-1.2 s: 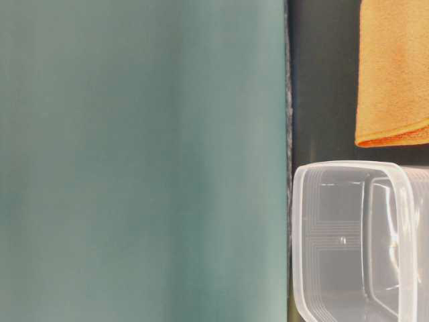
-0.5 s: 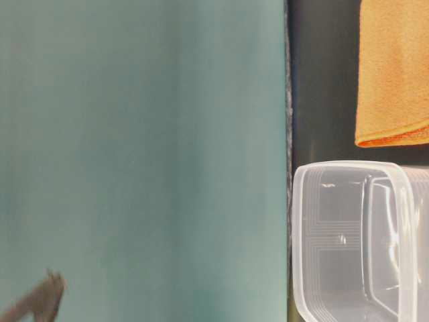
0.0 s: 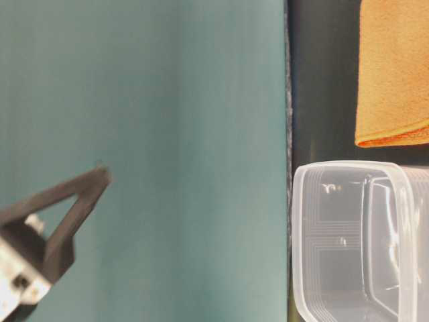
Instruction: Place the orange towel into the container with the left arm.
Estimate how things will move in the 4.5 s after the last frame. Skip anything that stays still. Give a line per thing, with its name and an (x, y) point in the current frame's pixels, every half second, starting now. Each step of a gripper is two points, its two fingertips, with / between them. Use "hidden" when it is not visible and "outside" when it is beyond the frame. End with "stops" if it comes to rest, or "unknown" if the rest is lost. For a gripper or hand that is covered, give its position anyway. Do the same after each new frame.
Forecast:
orange towel: (395, 70) (395, 70) (395, 70) (395, 69) (327, 98) (240, 183) (276, 239) (318, 241) (360, 244) (385, 245)
black robot gripper: (109, 174)/(101, 165) (266, 92)/(260, 79) (389, 44)/(387, 33) (416, 35)/(414, 28) (321, 80)/(317, 77) (212, 189)/(207, 185) (229, 247)/(225, 242) outside outside outside

